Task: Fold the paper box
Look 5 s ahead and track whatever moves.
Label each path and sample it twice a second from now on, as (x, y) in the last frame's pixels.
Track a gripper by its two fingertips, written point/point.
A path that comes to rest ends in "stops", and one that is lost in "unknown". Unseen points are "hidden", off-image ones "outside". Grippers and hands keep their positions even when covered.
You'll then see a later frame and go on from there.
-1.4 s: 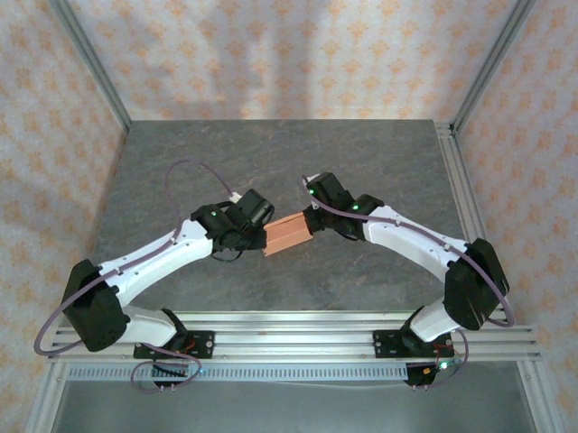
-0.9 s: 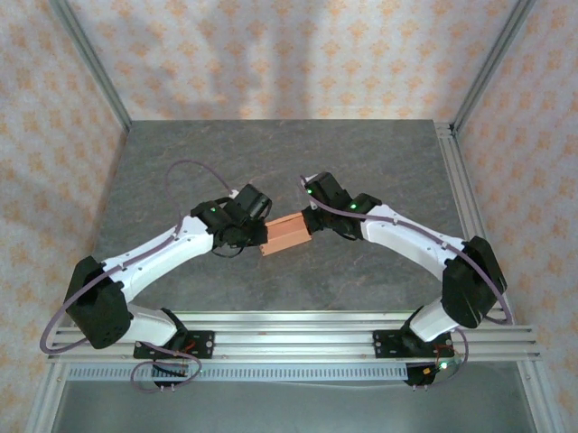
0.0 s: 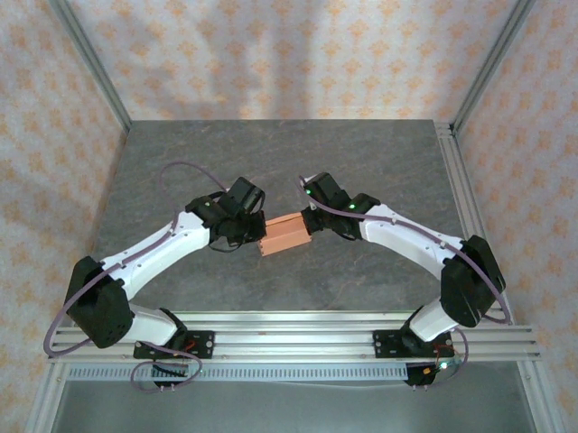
salmon pink paper box: (284, 234) (285, 233) (286, 231) (288, 228) (288, 228) (286, 226) (287, 224) (290, 222) stops
robot's left gripper: (259, 233)/(259, 233) (259, 234)/(259, 234) (261, 236)/(261, 236) (264, 233)/(264, 233) (262, 239)/(270, 237) (259, 232)/(280, 226) (264, 231)/(270, 229) (268, 228)/(270, 227) (261, 232)/(274, 226) (269, 227)/(270, 227) (260, 228)/(274, 222)
robot's right gripper: (311, 215)/(312, 215) (311, 215)/(312, 214) (312, 220)/(313, 219) (300, 207)/(324, 200) (299, 209)/(323, 206) (300, 211)/(323, 209) (299, 213)/(322, 210) (306, 199)/(326, 200) (309, 202)/(317, 202) stops

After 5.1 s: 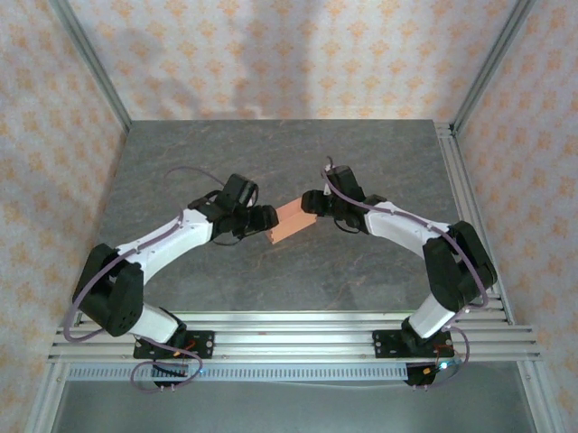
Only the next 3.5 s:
salmon pink paper box: (291, 220) (290, 220) (290, 219) (284, 212) (275, 201) (269, 198) stops
robot's left gripper: (256, 227)/(274, 221) (252, 197)/(281, 208) (271, 206)/(285, 224) (277, 212)/(283, 221) (259, 190)/(265, 201) (243, 180)/(271, 199) (167, 206)/(201, 204) (177, 206)/(208, 204)
robot's right gripper: (305, 201)/(320, 202) (312, 188)/(337, 194) (331, 194)/(356, 204) (332, 195)/(357, 204) (332, 195)/(357, 205) (343, 194)/(372, 202) (401, 200)/(433, 210) (394, 203)/(423, 212)

